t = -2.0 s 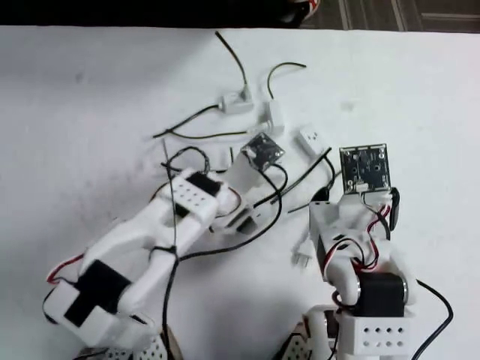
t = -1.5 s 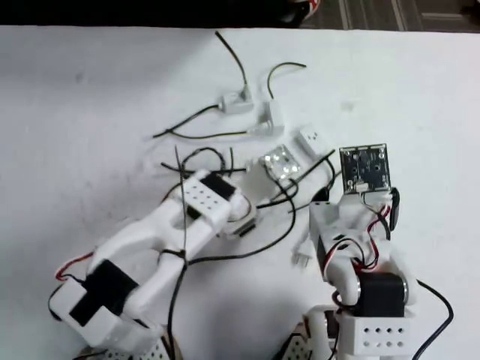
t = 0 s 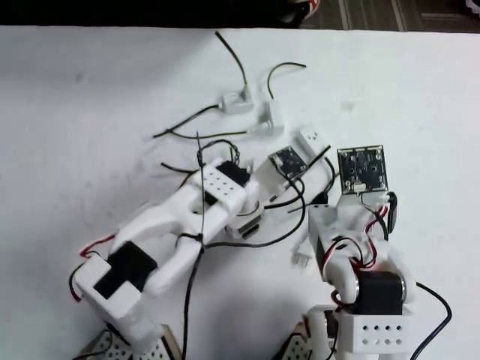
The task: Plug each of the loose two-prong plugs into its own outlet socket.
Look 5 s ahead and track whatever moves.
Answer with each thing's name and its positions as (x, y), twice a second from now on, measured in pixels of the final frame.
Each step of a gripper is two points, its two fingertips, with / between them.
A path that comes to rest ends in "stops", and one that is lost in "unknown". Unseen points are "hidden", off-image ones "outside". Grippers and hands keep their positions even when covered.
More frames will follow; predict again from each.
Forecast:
white two-prong plug with black cord: hidden hidden (170, 220) (170, 220) (170, 220) (170, 220) (170, 220) (170, 220) hidden hidden (239, 218)
white outlet socket with short cord: (249, 210) (206, 169) (156, 137) (167, 141) stops
white outlet socket with greenish cord: (237, 103) (237, 103) (235, 101) (230, 90) stops
white plug with greenish cord: (246, 92) (246, 92) (241, 85) (231, 75) stops
left gripper: (252, 230)/(241, 212) (218, 187)/(204, 172) (165, 149)/(150, 139) (171, 154)/(154, 142) (154, 141)/(133, 124) (135, 128)/(107, 106) (141, 158)/(112, 135) (170, 222)/(145, 198) (179, 224)/(166, 207) (199, 215)/(191, 202) (236, 214)/(220, 200)
right gripper: (325, 191)/(334, 193) (325, 191)/(334, 193) (323, 196)/(332, 197) (323, 196)/(332, 197) (322, 197)/(332, 198) (321, 200)/(330, 201) (315, 221)/(325, 221) stops

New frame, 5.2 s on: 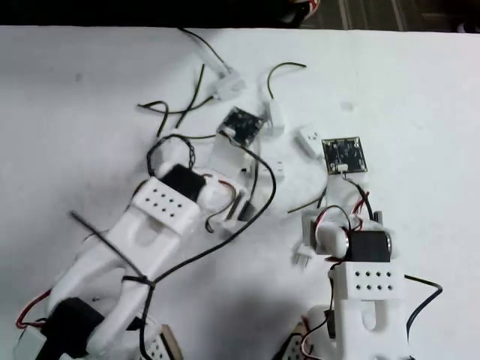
white two-prong plug with black cord: (239, 218) (238, 229) (238, 232) (238, 232) (236, 234) (231, 234) (235, 231) (239, 227) stops
left gripper: (253, 218)/(233, 202) (213, 206)/(181, 184) (167, 217)/(140, 202) (133, 236)/(117, 231) stops
right gripper: (315, 221)/(325, 221) (301, 226)/(312, 225) (264, 229)/(278, 223) (231, 229)/(248, 220) (227, 229)/(247, 219) (212, 232)/(239, 217) (220, 227)/(242, 214) (228, 223)/(246, 212) (232, 221)/(247, 212) (229, 225)/(243, 216) (228, 228)/(241, 219)

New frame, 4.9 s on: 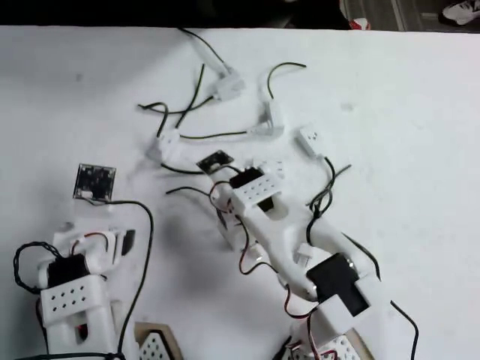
white outlet socket with straight black cord: (267, 169) (267, 169) (267, 169) (267, 169) (267, 169) (267, 169) (267, 169) (267, 169) (267, 169) (265, 171) (259, 176)
white two-prong plug with black cord: (239, 229) (240, 219) (242, 209) (246, 210) (255, 210) (270, 207) (286, 205) (315, 199) (328, 198) stops
left gripper: (134, 236)/(118, 232) (133, 231)/(116, 227) (132, 225)/(114, 222) (179, 194)/(144, 187) (213, 179)/(168, 168) (226, 188)/(181, 171) (239, 197)/(195, 174) (228, 185)/(193, 162) (229, 183)/(208, 157) (230, 186)/(214, 163) (222, 194)/(212, 177)
right gripper: (227, 229)/(241, 220) (231, 223)/(244, 215) (235, 217)/(247, 209) (236, 210)/(251, 204) (242, 204)/(258, 199) (256, 201)/(272, 197) (270, 197)/(285, 195) (301, 188)/(316, 189) (316, 187)/(331, 188) stops

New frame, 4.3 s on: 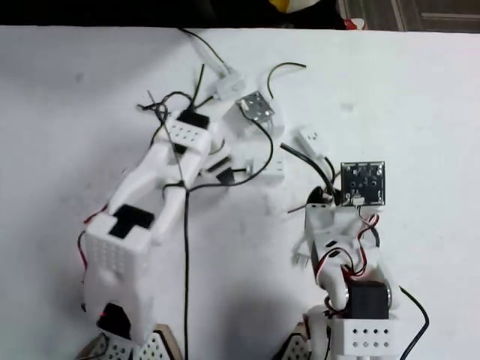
white outlet socket with straight black cord: (267, 169) (261, 174) (256, 179) (246, 189) (227, 209) (225, 214) stops
white two-prong plug with black cord: (330, 198) (330, 198) (330, 198) (329, 198) (323, 198) (301, 199) (261, 200) (239, 202) (239, 198) stops
left gripper: (233, 182)/(215, 157) (225, 191)/(213, 172) (218, 199)/(211, 186) (208, 211)/(205, 203) (191, 235)/(185, 227) (180, 246)/(173, 237) (140, 253)/(133, 247) (138, 257)/(130, 251) stops
right gripper: (318, 187)/(333, 188) (318, 187)/(333, 188) (318, 187)/(333, 188) (317, 187)/(332, 188) (310, 187)/(325, 188) (286, 189)/(301, 189) (245, 193)/(260, 189) (225, 198)/(241, 194) (226, 194)/(241, 190) (226, 191)/(241, 186) (228, 194)/(243, 189)

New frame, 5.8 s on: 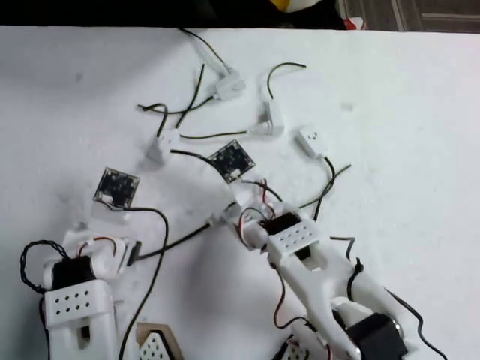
white outlet socket with straight black cord: (227, 214) (225, 216) (217, 204) (199, 172) (212, 179) (222, 182) (229, 182) (228, 182) (223, 184) (225, 186) (226, 187)
white two-prong plug with black cord: (239, 202) (237, 204) (228, 191) (209, 158) (228, 164) (239, 167) (244, 168) (243, 169) (241, 170) hidden hidden
white plug with curved cord: (157, 148) (157, 148) (157, 148) (157, 148) (177, 158) (185, 161) stops
left gripper: (136, 259)/(128, 254) (136, 259)/(128, 254) (136, 258)/(126, 252) (138, 256)/(120, 249) stops
right gripper: (229, 205)/(245, 198) (229, 206)/(244, 199) (221, 193)/(236, 186) (203, 158)/(217, 151) (259, 152)/(273, 148) (289, 148)/(305, 144) (301, 146)/(322, 140) (299, 144)/(316, 140) (287, 142)/(305, 139) (253, 167)/(272, 163) (220, 192)/(239, 187)

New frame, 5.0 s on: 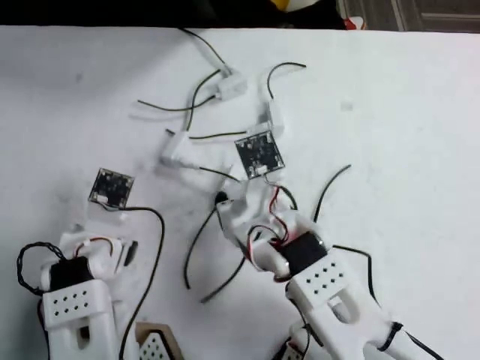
left gripper: (135, 256)/(117, 248) (135, 256)/(117, 248) (135, 256)/(117, 248) (135, 256)/(117, 248) (135, 256)/(117, 248) (135, 256)/(117, 248) (132, 239)/(114, 233) (129, 222)/(112, 218) (144, 223)/(129, 218) (171, 236)/(159, 227) (199, 250)/(189, 236)
right gripper: (220, 192)/(239, 187) (220, 206)/(247, 196) (223, 212)/(249, 201) (235, 213)/(255, 202) (228, 199)/(251, 189) (222, 185)/(247, 176) (256, 176)/(285, 172) (290, 167)/(322, 168) (316, 166)/(347, 170) (335, 171)/(364, 177) (355, 175)/(380, 183)

